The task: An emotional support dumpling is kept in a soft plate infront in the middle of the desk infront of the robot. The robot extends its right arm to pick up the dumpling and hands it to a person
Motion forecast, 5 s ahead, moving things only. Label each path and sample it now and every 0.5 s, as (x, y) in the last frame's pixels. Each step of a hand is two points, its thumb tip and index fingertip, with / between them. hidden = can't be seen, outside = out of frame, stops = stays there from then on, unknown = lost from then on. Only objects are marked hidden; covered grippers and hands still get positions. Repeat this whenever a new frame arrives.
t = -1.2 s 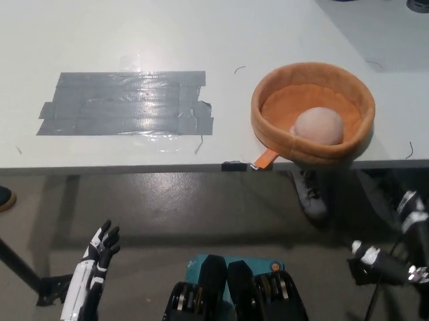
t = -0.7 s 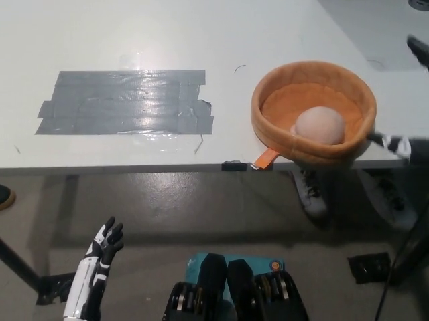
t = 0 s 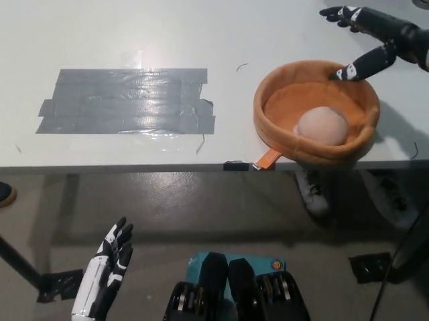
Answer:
pale pink plush dumpling: (320, 128) (320, 128) (320, 128) (320, 128) (320, 128) (320, 128) (319, 126) (315, 121) (310, 115) (344, 1) hidden
left robot hand: (129, 245)/(124, 218) (135, 245)/(128, 214) (137, 244)/(129, 212) (139, 241)/(129, 209) (141, 240)/(130, 209) (143, 239)/(131, 207) (145, 237)/(133, 206) (146, 235)/(134, 204) (146, 233)/(135, 201) (141, 201)/(138, 175) (144, 203)/(141, 175)
right robot hand: (330, 77)/(320, 13) (328, 122)/(313, 66) (330, 129)/(316, 77) (332, 132)/(317, 78) (331, 135)/(314, 79) (329, 142)/(312, 88) (324, 146)/(308, 100) (313, 140)/(305, 100) (299, 130)/(305, 94) (323, 18)/(342, 0) outside

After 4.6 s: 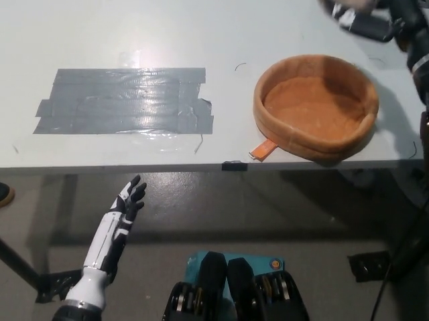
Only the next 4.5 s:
pale pink plush dumpling: (349, 0) hidden hidden (252, 3) (245, 2) (231, 10) hidden hidden hidden hidden
left robot hand: (142, 203)/(139, 176) (144, 203)/(141, 175) (149, 206)/(146, 178) (158, 212)/(153, 184) (165, 212)/(158, 184) (170, 207)/(160, 177) (172, 204)/(160, 174) (169, 204)/(160, 175) (164, 203)/(160, 177) (158, 203)/(157, 178)
right robot hand: (326, 4)/(349, 0) outside outside (235, 19)/(245, 0) (226, 12)/(239, 0) (218, 31)/(230, 0) (224, 40)/(236, 0) (234, 23)/(257, 0) (253, 95)/(281, 44) (278, 213)/(307, 128)
human hand: outside (221, 0)/(237, 25) (207, 0)/(222, 28) (192, 7)/(211, 44) (199, 7)/(217, 43) (203, 2)/(212, 36) (202, 2)/(207, 20) outside outside outside

